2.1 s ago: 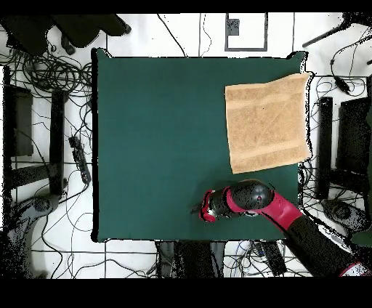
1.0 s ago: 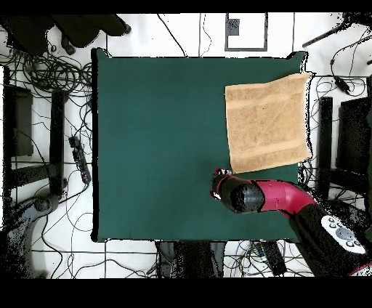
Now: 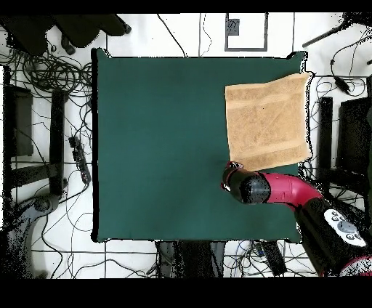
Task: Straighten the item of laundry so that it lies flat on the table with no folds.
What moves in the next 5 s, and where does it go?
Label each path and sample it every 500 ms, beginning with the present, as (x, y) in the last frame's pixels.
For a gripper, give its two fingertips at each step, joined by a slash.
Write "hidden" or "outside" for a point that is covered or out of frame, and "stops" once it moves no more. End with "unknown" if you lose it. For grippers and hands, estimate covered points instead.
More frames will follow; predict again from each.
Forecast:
gripper: (226, 171)/(226, 171) (226, 171)/(226, 171) (226, 171)/(226, 171) (236, 170)/(236, 170) (261, 166)/(261, 166) (254, 167)/(254, 167) (245, 168)/(245, 168) stops

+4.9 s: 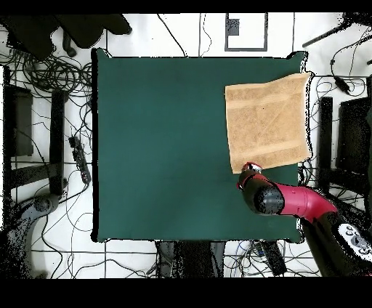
gripper: (245, 169)/(245, 169) (245, 169)/(245, 169) (245, 168)/(245, 168) (242, 164)/(242, 164) (240, 164)/(240, 164) stops

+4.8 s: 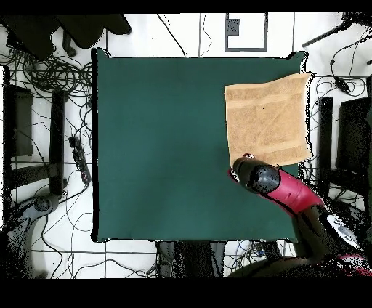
tan towel: (267, 124) (267, 124) (264, 129) (252, 145) (243, 157) (236, 165) stops
gripper: (238, 164)/(238, 164) (237, 164)/(237, 164) (231, 168)/(231, 168) (215, 182)/(215, 182) (190, 202)/(190, 202) (167, 228)/(167, 228) (180, 217)/(180, 217) (198, 202)/(198, 202) (202, 192)/(202, 192) (198, 177)/(198, 177) (195, 170)/(195, 170)

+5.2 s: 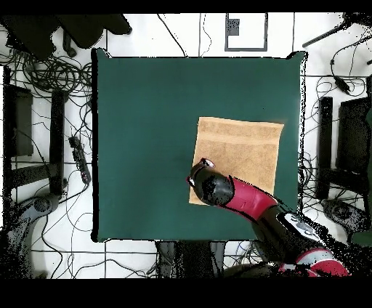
tan towel: (235, 164) (235, 164) (235, 164) (235, 164) (235, 164) (235, 163) (235, 163) (235, 163) (234, 161) (233, 158) (231, 154)
gripper: (197, 166)/(197, 166) (198, 160)/(198, 159) (198, 156)/(198, 156) (201, 135)/(201, 135) (202, 123)/(202, 123) (202, 122)/(202, 122) (202, 122)/(202, 122) (201, 121)/(201, 121) (201, 119)/(201, 119) (201, 113)/(201, 113) (199, 108)/(199, 108)

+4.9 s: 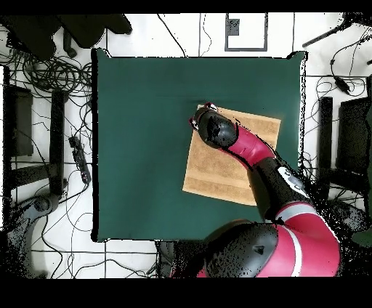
tan towel: (231, 155) (228, 149) (225, 144) (223, 140) stops
gripper: (200, 110)/(200, 110) (197, 104)/(197, 104) (194, 97)/(194, 97) (190, 93)/(190, 93) (183, 96)/(183, 96) (168, 114)/(168, 114) (200, 119)/(200, 119) (246, 125)/(246, 125) (281, 128)/(281, 128) (304, 127)/(304, 127) (302, 124)/(302, 124)

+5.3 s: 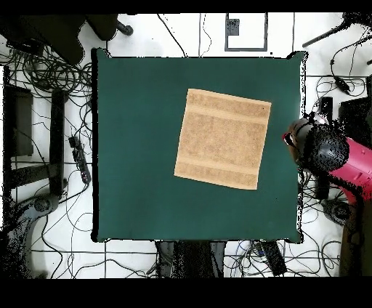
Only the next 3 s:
gripper: (303, 124)/(303, 124) (305, 125)/(305, 125) (307, 117)/(307, 117) (306, 115)/(306, 115) (293, 118)/(293, 118) (293, 108)/(293, 108) (296, 96)/(296, 96)

